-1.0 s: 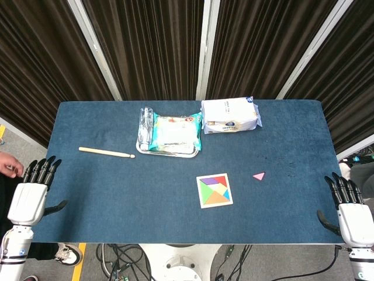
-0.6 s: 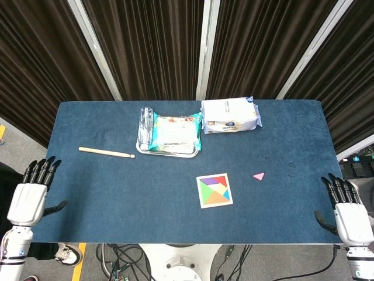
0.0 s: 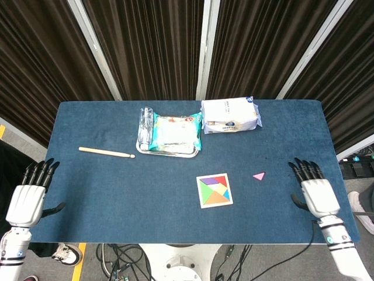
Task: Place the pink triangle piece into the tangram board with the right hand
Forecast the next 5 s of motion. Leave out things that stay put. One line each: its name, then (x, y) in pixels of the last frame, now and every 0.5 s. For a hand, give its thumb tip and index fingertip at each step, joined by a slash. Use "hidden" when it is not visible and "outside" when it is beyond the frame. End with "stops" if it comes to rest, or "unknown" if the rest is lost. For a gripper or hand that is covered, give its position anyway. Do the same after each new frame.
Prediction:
pink triangle piece: (259, 176) (259, 176) (259, 176) (259, 176) (259, 176) (259, 176) (260, 176) (254, 175) (239, 174) (224, 181) (216, 186)
left robot hand: (65, 204)/(58, 162) (65, 204)/(60, 163) (64, 204)/(59, 163) (64, 205)/(59, 163) (64, 205)/(59, 163) (64, 205)/(59, 164) (64, 205)/(59, 164) (64, 205)/(58, 164) (62, 205)/(56, 164) (60, 205)/(52, 164) (58, 205)/(50, 164)
right robot hand: (292, 196)/(289, 163) (265, 186)/(255, 156) (263, 185)/(254, 157) (262, 181)/(255, 162) (262, 180)/(258, 169) (262, 179)/(259, 171) (262, 179)/(259, 172) (256, 178)/(254, 170) (241, 177)/(238, 169) (227, 185)/(223, 176) (218, 190)/(215, 180)

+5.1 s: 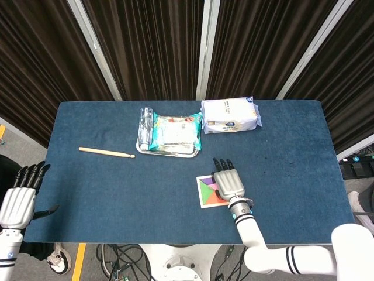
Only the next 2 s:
right robot hand: (217, 190)/(213, 181) (215, 191)/(212, 182) (216, 191)/(212, 181) (217, 191)/(211, 177) (217, 191)/(210, 168)

